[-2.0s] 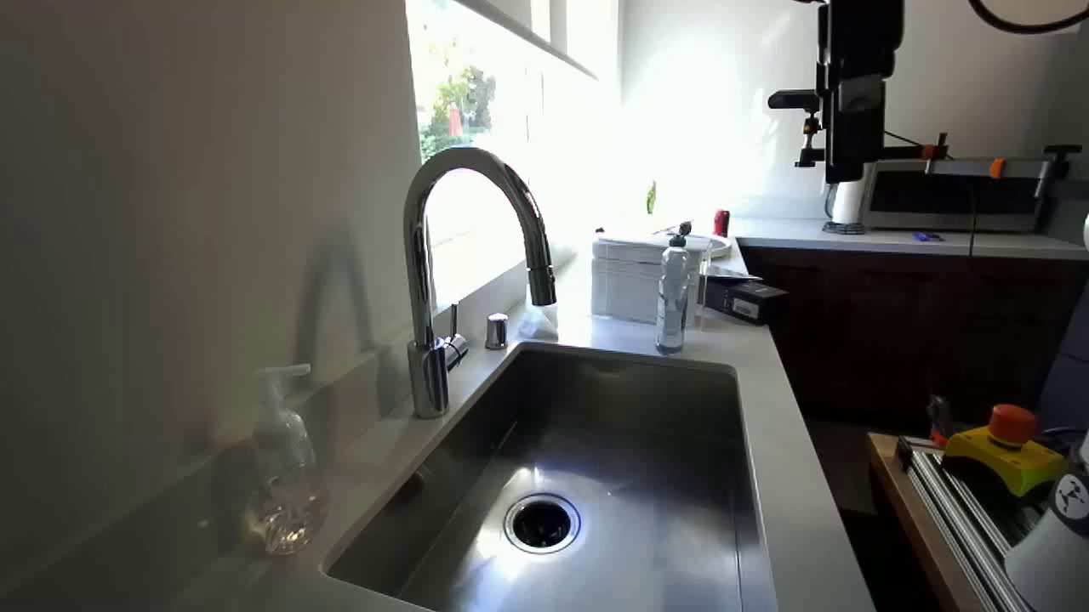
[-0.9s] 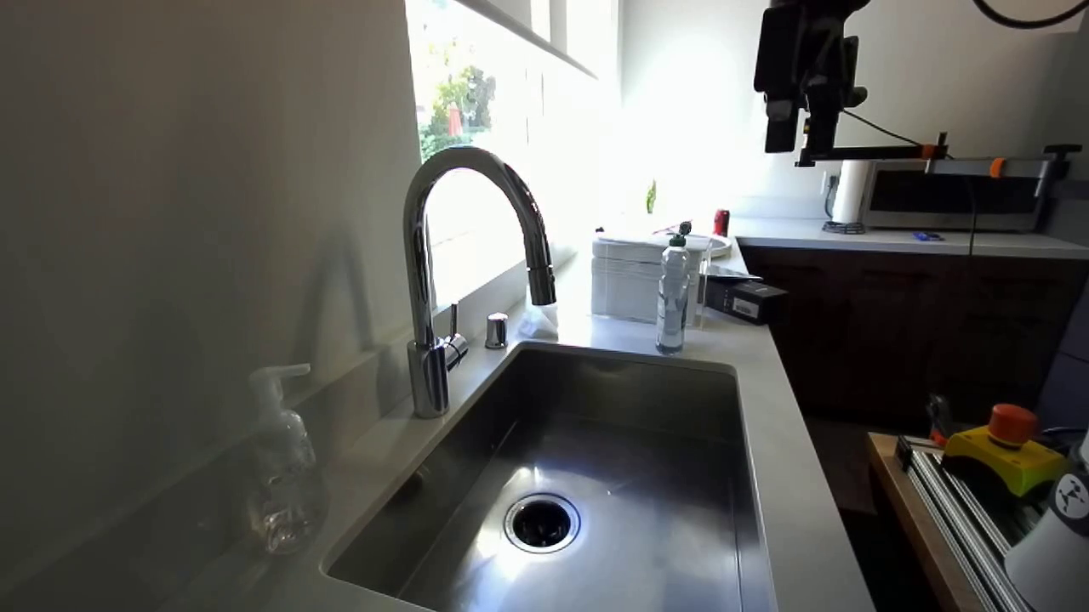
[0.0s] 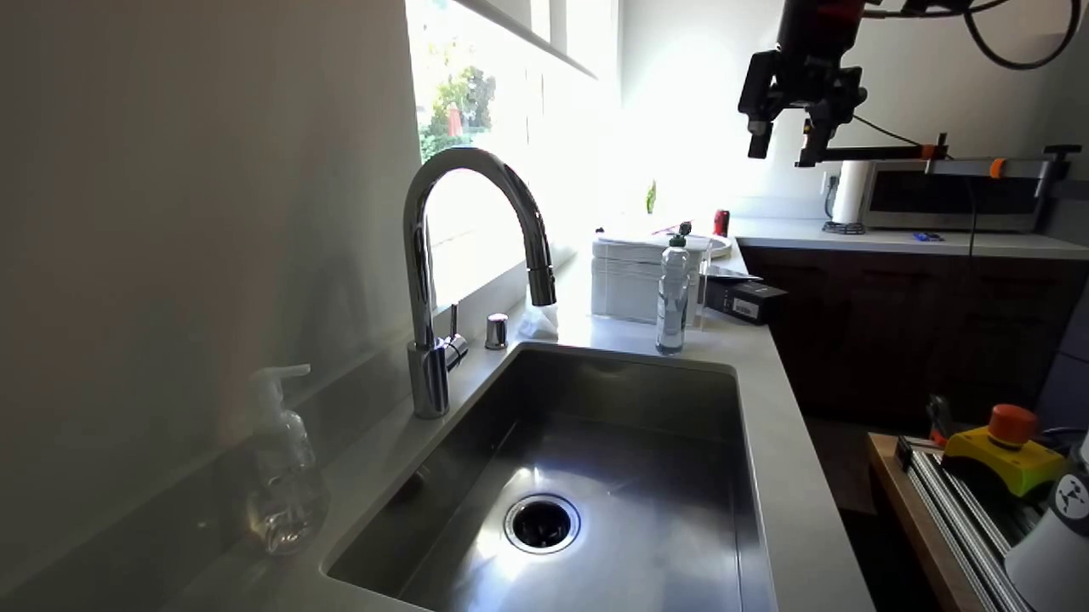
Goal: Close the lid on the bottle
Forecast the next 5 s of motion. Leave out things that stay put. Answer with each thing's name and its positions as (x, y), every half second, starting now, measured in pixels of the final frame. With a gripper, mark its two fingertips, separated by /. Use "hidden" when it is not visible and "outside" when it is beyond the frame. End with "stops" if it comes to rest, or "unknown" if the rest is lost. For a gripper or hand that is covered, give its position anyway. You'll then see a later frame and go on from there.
gripper: (811, 163)/(759, 161) (784, 173)/(731, 173) (738, 184)/(689, 181) (733, 179)/(685, 177) (737, 197)/(689, 196) (735, 200)/(687, 200) (735, 207)/(688, 207) (730, 213)/(699, 213) (719, 217)/(715, 217) (707, 225)/(707, 225) (699, 229)/(699, 229)

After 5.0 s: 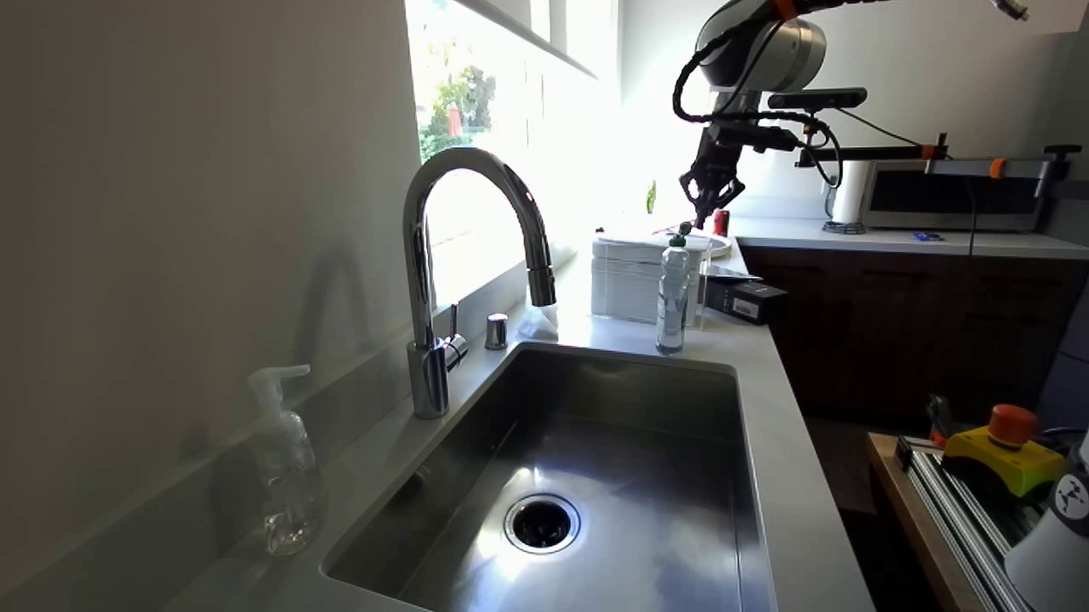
gripper: (699, 229)/(699, 229) (689, 226)/(689, 225) (685, 223)/(685, 223) (681, 223)/(681, 223) (679, 223)/(679, 223) (676, 224)/(675, 224) (672, 225)/(672, 225) (670, 225)/(669, 225) (679, 223)/(657, 219) (689, 214)/(651, 209) (702, 209)/(665, 208)

